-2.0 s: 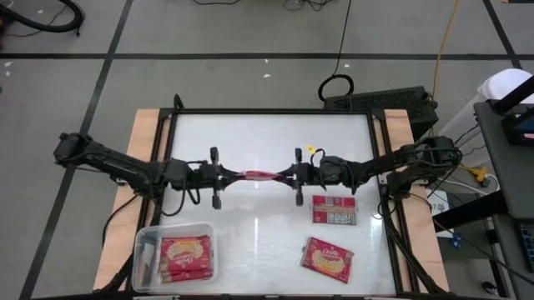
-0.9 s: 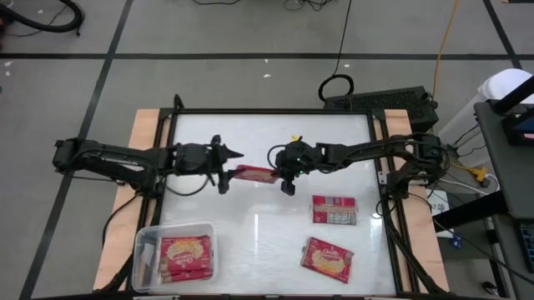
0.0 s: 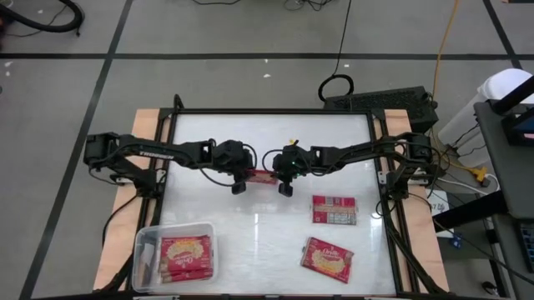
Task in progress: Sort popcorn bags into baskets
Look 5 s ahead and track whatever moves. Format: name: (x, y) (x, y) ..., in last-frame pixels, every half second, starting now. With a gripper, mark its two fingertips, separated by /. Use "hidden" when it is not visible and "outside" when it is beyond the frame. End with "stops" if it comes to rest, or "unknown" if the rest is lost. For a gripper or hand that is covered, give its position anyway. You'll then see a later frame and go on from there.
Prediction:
red popcorn bag: (258, 177) (255, 175) (246, 183) (219, 196) (195, 210) (186, 230) (184, 250) (186, 255) stops
robot's left gripper: (254, 169)/(254, 175) (252, 169)/(253, 173) (239, 181)/(240, 182) (209, 193)/(209, 194) (192, 203)/(192, 203) (181, 224)/(180, 225) (178, 242)/(177, 244) (174, 244)/(173, 249) (205, 203)/(205, 208) (231, 183)/(232, 187) (262, 188)/(262, 193)
robot's right gripper: (271, 176)/(271, 175) (268, 175)/(268, 174) (267, 178)/(268, 175) (271, 185)/(272, 179) (277, 188)/(277, 182) (279, 189)/(280, 183) (279, 189)/(279, 183) (279, 194)/(280, 188) (302, 205)/(303, 198) (324, 223)/(324, 211) (322, 222)/(320, 213)

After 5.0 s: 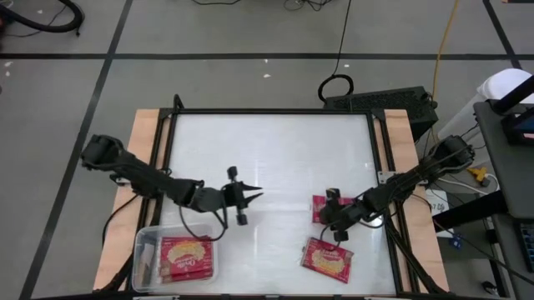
red popcorn bag: (334, 210) (323, 205) (320, 204) (318, 204) (316, 205) (313, 205) (305, 211) (304, 212) (304, 212) (300, 209) (296, 206)
robot's left gripper: (262, 188)/(262, 193) (274, 193)/(275, 197) (274, 188)/(274, 201) (271, 184)/(272, 195) (270, 186)/(271, 195) (270, 186)/(271, 195) (274, 184)/(275, 193) (272, 191)/(273, 199) (285, 199)/(285, 208) (281, 192)/(282, 199) (275, 182)/(276, 190)
robot's right gripper: (322, 222)/(320, 213) (313, 214)/(312, 213) (303, 202)/(303, 202) (326, 202)/(328, 197) (336, 203)/(342, 194) (333, 203)/(334, 201) (319, 199)/(319, 199) (327, 219)/(325, 214) (329, 220)/(324, 209) (321, 220)/(317, 213) (313, 217)/(313, 216)

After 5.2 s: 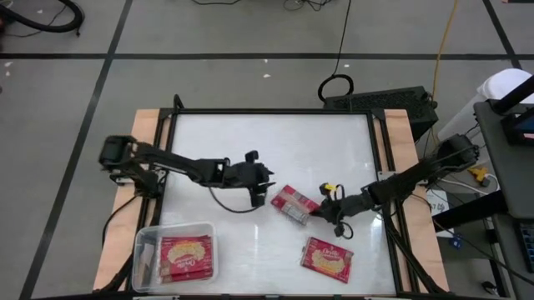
red popcorn bag: (295, 205) (289, 182) (286, 178) (285, 174) (279, 169) (269, 165) (265, 167) (262, 168) stops
robot's left gripper: (273, 174)/(275, 183) (275, 185)/(275, 195) (285, 172)/(285, 187) (280, 173)/(280, 175) (264, 164)/(264, 165) (254, 164)/(254, 165) (254, 165)/(254, 167) (241, 162)/(243, 172) (252, 160)/(254, 171) (255, 168)/(254, 174) (251, 169)/(251, 171)
robot's right gripper: (309, 213)/(309, 213) (303, 189)/(303, 189) (301, 182)/(301, 182) (301, 181)/(301, 181) (294, 169)/(297, 163) (275, 176)/(278, 161) (273, 171)/(273, 169) (276, 173)/(276, 172) stops

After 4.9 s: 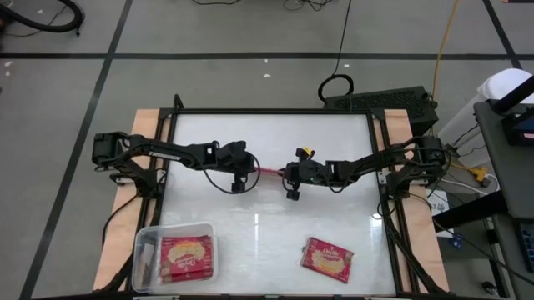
red popcorn bag: (264, 171) (242, 184) (209, 210) (190, 234) (188, 244) (186, 254) stops
red popcorn bag: (327, 259) (327, 259) (327, 259) (327, 259) (327, 259) (327, 259) (327, 259) (327, 259) (327, 259) (327, 259) (319, 251)
robot's left gripper: (254, 169)/(254, 170) (228, 180)/(228, 181) (191, 205)/(191, 206) (173, 234)/(173, 236) (166, 249)/(166, 251) (165, 245)/(164, 254) (169, 231)/(166, 237) (202, 185)/(202, 192) (234, 187)/(235, 194) (248, 184)/(249, 191) (252, 179)/(253, 186)
robot's right gripper: (278, 173)/(278, 171) (281, 175)/(284, 166) (289, 195)/(291, 186) (293, 207)/(294, 197) (294, 210)/(295, 200) (296, 212)/(296, 202) (309, 228)/(309, 219) (325, 242)/(327, 233) (322, 245)/(323, 235) (310, 247)/(310, 238) (307, 241)/(307, 240)

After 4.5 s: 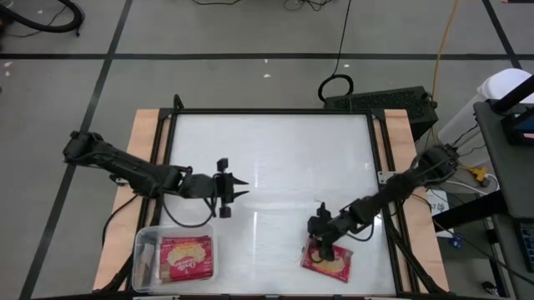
red popcorn bag: (327, 259) (319, 251) (311, 242) (301, 230) (288, 205) (286, 195) (288, 188) (290, 183) (290, 187) (281, 184) (266, 180)
robot's left gripper: (248, 184)/(249, 191) (252, 179)/(253, 186) (255, 187)/(255, 194) (264, 196)/(265, 203) (267, 193)/(268, 206) (266, 191)/(267, 205) (266, 187)/(268, 200) (277, 188)/(280, 204) (284, 187)/(284, 191) (276, 188)/(276, 189) (256, 176)/(256, 177)
robot's right gripper: (310, 247)/(310, 238) (307, 241)/(307, 240) (297, 230)/(297, 230) (288, 220)/(288, 220) (291, 194)/(291, 194) (289, 185)/(289, 185) (296, 178)/(296, 178) (299, 172)/(299, 172) (299, 173)/(299, 173) (302, 184)/(303, 181) (289, 194)/(291, 185)

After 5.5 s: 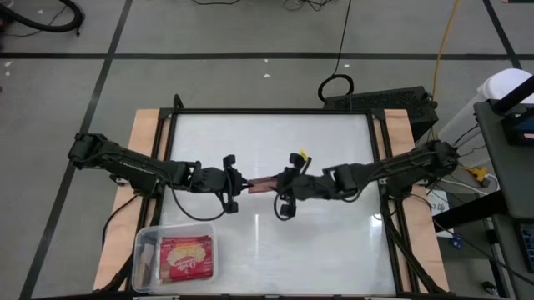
red popcorn bag: (262, 185) (263, 181) (264, 179) (265, 181) (271, 186) (273, 178) (271, 178) (269, 180) (267, 180) stops
robot's left gripper: (253, 184)/(253, 185) (254, 180)/(254, 180) (254, 178)/(254, 179) (253, 172)/(254, 177) (249, 166)/(252, 178) (256, 163)/(258, 173) (259, 170)/(260, 181) (258, 171)/(259, 181) (253, 174)/(254, 183) (251, 169)/(253, 182) (255, 179)/(255, 184)
robot's right gripper: (271, 185)/(272, 177) (264, 176)/(264, 168) (263, 176)/(263, 172) (266, 176)/(266, 176) (271, 184)/(271, 183) (286, 176)/(286, 176) (284, 177)/(285, 176) (281, 179)/(281, 178) (280, 180)/(280, 179) stops

